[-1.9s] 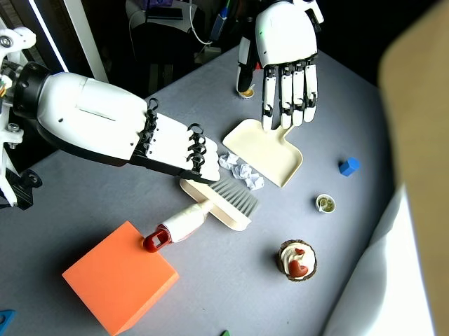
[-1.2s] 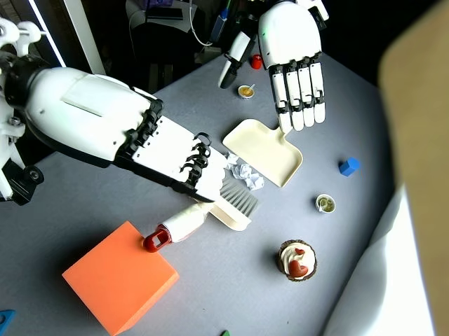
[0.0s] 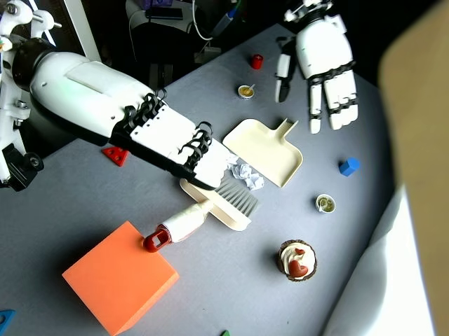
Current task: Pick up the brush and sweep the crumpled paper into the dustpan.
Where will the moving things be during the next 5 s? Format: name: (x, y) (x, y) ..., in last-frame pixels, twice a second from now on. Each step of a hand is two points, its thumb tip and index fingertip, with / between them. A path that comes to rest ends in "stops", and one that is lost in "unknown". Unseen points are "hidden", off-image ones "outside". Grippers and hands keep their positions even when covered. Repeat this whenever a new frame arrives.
cream dustpan: (265, 150) (265, 150) (265, 150) (265, 150) (264, 150) (262, 147) (255, 144) (259, 147) (269, 152) (255, 157) (265, 160)
left robot hand: (168, 126)/(228, 155) (167, 120)/(224, 164) (171, 133)/(218, 176) (175, 145)/(212, 189) (179, 149)/(213, 197) (180, 147)/(217, 195) (182, 142)/(224, 188) (177, 159)/(227, 186) (171, 178)/(210, 196) (175, 191)/(217, 205) (186, 196)/(234, 208)
right robot hand: (280, 100)/(315, 132) (265, 106)/(297, 134) (265, 111)/(295, 137) (265, 115)/(293, 139) (264, 120)/(289, 141) (267, 123)/(285, 135) (268, 123)/(281, 134) (275, 124)/(288, 135) (287, 127)/(300, 138) (274, 136)/(286, 148) (281, 136)/(295, 148)

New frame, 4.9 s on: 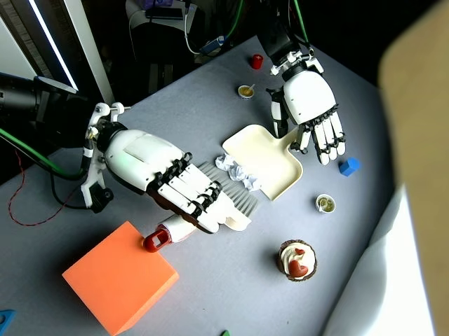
cream hand brush with red handle tip: (207, 204) (207, 204) (207, 204) (207, 204) (208, 196) (207, 189) (210, 181) (217, 169) (224, 157) (225, 159) (227, 160)
crumpled white paper ball: (237, 173) (237, 173) (237, 173) (237, 173) (240, 168) (242, 153) hidden hidden hidden hidden hidden
crumpled white paper ball: (252, 183) (251, 183) (250, 182) (250, 182) (252, 178) (251, 173) hidden hidden hidden hidden hidden
left robot hand: (185, 194)/(232, 206) (189, 204)/(245, 218) (188, 212)/(248, 223) (185, 222)/(242, 238) (184, 226)/(222, 233) (184, 224)/(210, 224) (191, 219)/(215, 214) (201, 214)/(222, 200) (212, 208)/(229, 186) (213, 205)/(229, 189) (214, 203)/(230, 192)

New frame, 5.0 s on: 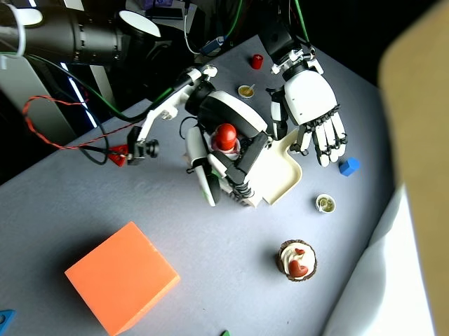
cream hand brush with red handle tip: (227, 160) (238, 147) (244, 138) (236, 145) (240, 148) (242, 150) (241, 147) (229, 142) (211, 160) (204, 208) (199, 237)
cream dustpan: (264, 162) (261, 164) (258, 165) (259, 165) (261, 165) (260, 165) (259, 167) stops
left robot hand: (214, 203)/(230, 192) (230, 186)/(243, 173) (238, 177)/(250, 162) (227, 194)/(240, 177) (229, 202)/(243, 183) (228, 209)/(244, 187) (228, 206)/(243, 184) (217, 197)/(236, 178) (206, 187)/(239, 176) (209, 177)/(260, 179) (200, 177)/(255, 182)
right robot hand: (279, 138)/(294, 149) (277, 138)/(291, 150) (276, 139)/(289, 151) (276, 139)/(290, 151) (278, 139)/(291, 151) (277, 139)/(291, 151) (275, 140)/(296, 158) (272, 142)/(304, 170) (274, 140)/(313, 168) (287, 134)/(328, 161) (290, 130)/(336, 158)

